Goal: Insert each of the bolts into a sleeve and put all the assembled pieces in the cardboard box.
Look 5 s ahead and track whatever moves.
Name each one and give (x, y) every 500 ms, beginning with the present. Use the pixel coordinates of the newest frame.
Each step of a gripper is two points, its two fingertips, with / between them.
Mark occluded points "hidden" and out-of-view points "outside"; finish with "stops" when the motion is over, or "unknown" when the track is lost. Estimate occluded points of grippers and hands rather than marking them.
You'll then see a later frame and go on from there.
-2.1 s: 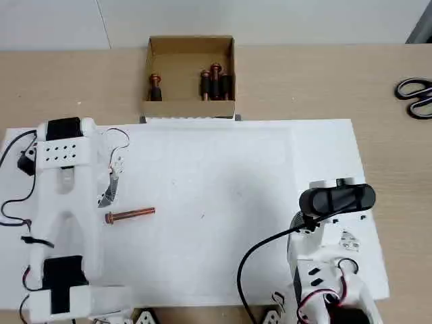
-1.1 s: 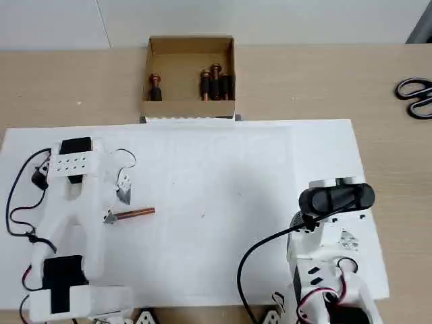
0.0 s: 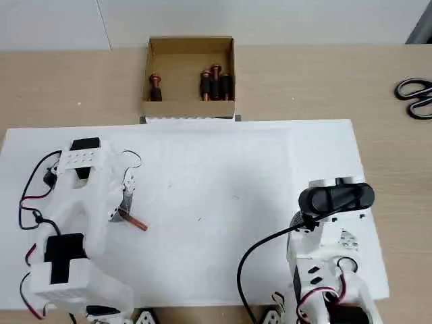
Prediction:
copper bolt: (130, 218) (120, 197) (116, 152) (126, 139) (133, 139) (141, 172) (162, 184) (184, 195) (187, 197) (191, 202) (195, 207)
black sleeve: hidden hidden hidden (257, 207) (244, 215) hidden (205, 221) (203, 220) (202, 221) hidden hidden
left gripper: (115, 219)/(127, 214) (108, 197)/(119, 192) (102, 150)/(114, 142) (115, 133)/(126, 127) (124, 132)/(137, 125) (132, 167)/(145, 160) (153, 180)/(167, 174) (176, 188)/(190, 184) (180, 190)/(194, 185) (186, 198)/(200, 195) (191, 203)/(205, 201)
right gripper: (300, 211)/(312, 208) (300, 209)/(311, 207) (292, 203)/(304, 200) (254, 211)/(266, 206) (235, 224)/(247, 216) (220, 229)/(231, 220) (201, 227)/(212, 218) stops

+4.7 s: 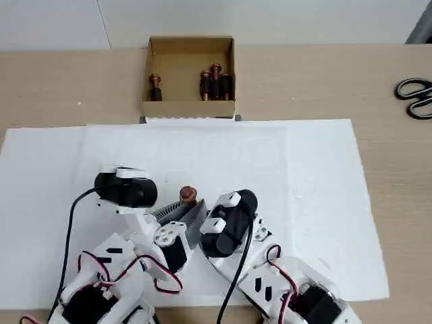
copper bolt: (193, 205) (197, 209) (206, 212) (212, 213) (227, 203) (255, 184) (258, 151) (248, 113) hidden hidden hidden
black sleeve: hidden hidden hidden hidden hidden (255, 187) (257, 155) (248, 118) hidden hidden hidden
left gripper: (189, 202)/(203, 199) (193, 205)/(207, 202) (185, 198)/(211, 208) (158, 188)/(180, 198) (119, 185)/(126, 184) (113, 195)/(118, 195) stops
right gripper: (200, 227)/(211, 217) (200, 225)/(211, 215) (203, 221)/(214, 212) (204, 217)/(217, 210) (219, 206)/(232, 200) (247, 184)/(261, 181) (249, 151)/(263, 149) (228, 90)/(241, 87) (203, 53)/(215, 50) (188, 59)/(203, 52) (180, 62)/(205, 46)

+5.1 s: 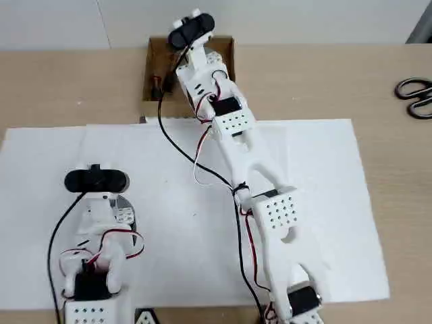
right gripper: (180, 62)/(205, 47) (182, 60)/(205, 52) (202, 45)/(223, 40) (229, 43)/(247, 38) (293, 56)/(311, 54) (308, 114)/(323, 113) (310, 182)/(320, 182) (298, 197)/(305, 196) (278, 199)/(284, 197) (267, 200)/(273, 198) (267, 200)/(273, 198)

